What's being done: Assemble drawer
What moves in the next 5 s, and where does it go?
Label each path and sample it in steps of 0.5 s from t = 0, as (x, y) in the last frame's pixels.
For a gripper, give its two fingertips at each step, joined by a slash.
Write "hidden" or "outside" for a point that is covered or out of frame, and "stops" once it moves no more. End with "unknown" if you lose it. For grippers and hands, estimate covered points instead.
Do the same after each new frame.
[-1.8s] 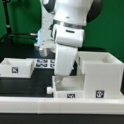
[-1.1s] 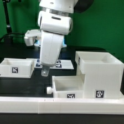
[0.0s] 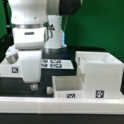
white drawer with knob: (69, 88) (69, 88) (81, 88) (92, 88) stops
robot gripper: (34, 89)/(37, 81) (38, 90)/(40, 83) (55, 91)/(55, 90) (65, 90)/(65, 88) (60, 86)/(60, 84) (51, 72)/(51, 71) (49, 70)/(49, 69) (42, 67)/(49, 66) (34, 63)/(48, 62) (26, 60)/(47, 59) (19, 61)/(41, 61)

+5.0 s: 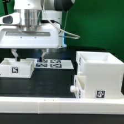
white drawer with knob: (16, 68) (16, 68) (16, 68) (17, 68) (17, 68) (18, 68) (20, 65) (27, 56) (29, 57) (33, 59) (39, 62)
robot gripper: (19, 61)/(41, 61) (21, 64)/(42, 64) (22, 67)/(44, 67) (25, 69)/(43, 70) (30, 69)/(37, 69) (32, 69)/(34, 69) (34, 66)/(37, 66) (41, 55)/(43, 55) (42, 55)/(44, 55) (41, 56)/(43, 55) (39, 59)/(40, 58)

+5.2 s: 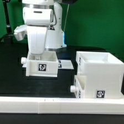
white drawer with knob: (41, 64) (43, 67) (45, 70) (51, 73) (56, 74) (63, 75) (64, 75) (67, 75) (67, 76) (67, 76) (68, 76)
robot gripper: (38, 61)/(38, 59) (38, 63)/(39, 62) (41, 66)/(41, 65) (46, 69)/(47, 68) (51, 70)/(51, 69) (57, 71)/(57, 70) (58, 72)/(58, 70) (60, 71)/(59, 70) (60, 72)/(60, 71) (61, 72)/(61, 71) (62, 72)/(61, 71)

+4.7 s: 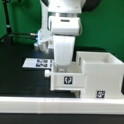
white drawer with knob: (67, 76) (69, 75) (71, 75) (71, 76) (71, 76) (71, 76) (71, 76) (71, 76) (72, 76) (81, 76) (87, 76)
robot gripper: (61, 72)/(61, 71) (62, 72)/(62, 71) (63, 72)/(63, 71) (65, 72)/(63, 67) (58, 66)/(57, 60) (47, 66)/(48, 61) (31, 71)/(33, 67) (39, 74)/(39, 73) (46, 76)/(46, 74) (59, 76)/(58, 75) (65, 77)/(65, 76)

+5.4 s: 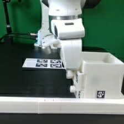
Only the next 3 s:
white drawer with knob: (91, 76) (91, 76) (91, 76) (91, 76) (92, 76) (95, 75) (96, 75)
robot gripper: (69, 77)/(69, 76) (66, 77)/(66, 75) (63, 77)/(62, 75) (60, 76)/(60, 75) (63, 74)/(63, 73) (69, 75)/(68, 73) (69, 75)/(68, 74)

